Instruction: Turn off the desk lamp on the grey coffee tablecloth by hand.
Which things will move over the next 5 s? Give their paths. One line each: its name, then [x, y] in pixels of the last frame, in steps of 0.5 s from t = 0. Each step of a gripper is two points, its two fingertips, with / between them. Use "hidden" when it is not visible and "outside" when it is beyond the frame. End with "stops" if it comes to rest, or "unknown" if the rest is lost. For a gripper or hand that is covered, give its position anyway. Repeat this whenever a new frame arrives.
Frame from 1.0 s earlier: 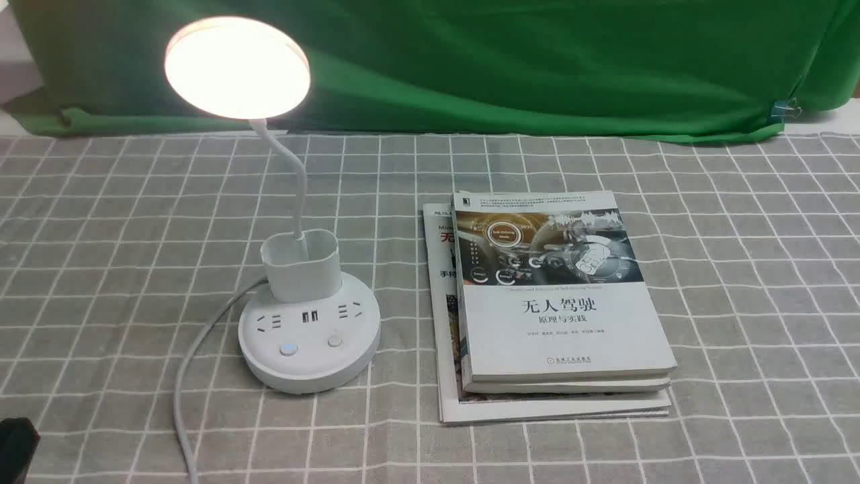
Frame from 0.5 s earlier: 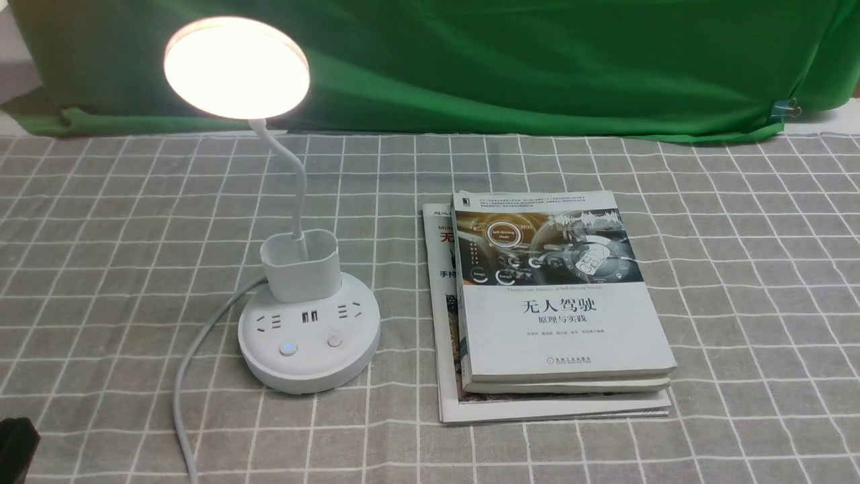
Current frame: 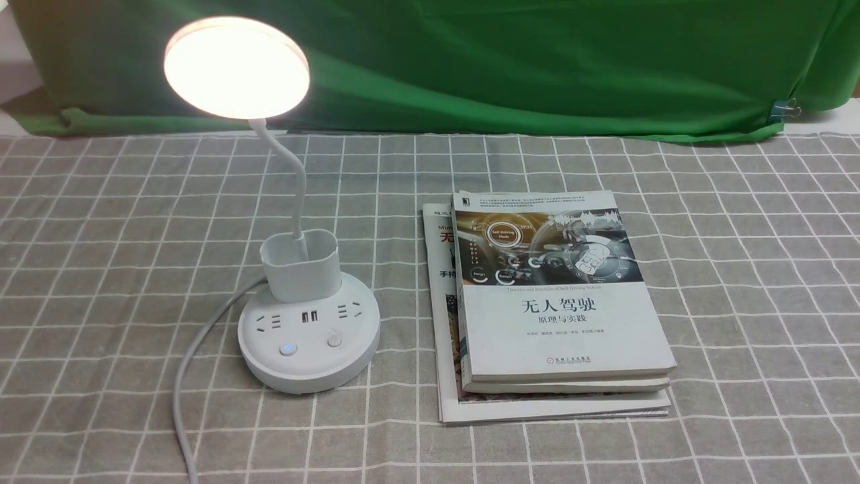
robot's left gripper: outside outside outside [146, 382]/[147, 382] [339, 355]/[340, 356] [355, 334]/[355, 334] [343, 334]/[343, 334] [347, 329]/[347, 329] [341, 325]/[341, 325] [346, 338]/[346, 338] [350, 315]/[350, 315]

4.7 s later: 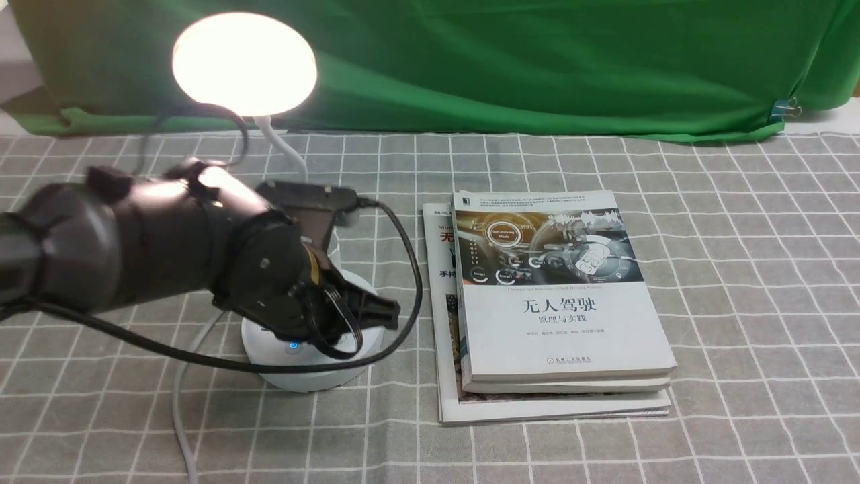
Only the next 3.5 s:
robot's left gripper: [339, 331]/[339, 331] [350, 334]/[350, 334] [348, 323]/[348, 323] [317, 362]/[317, 362] [251, 415]/[252, 415] [238, 391]/[239, 392] outside outside

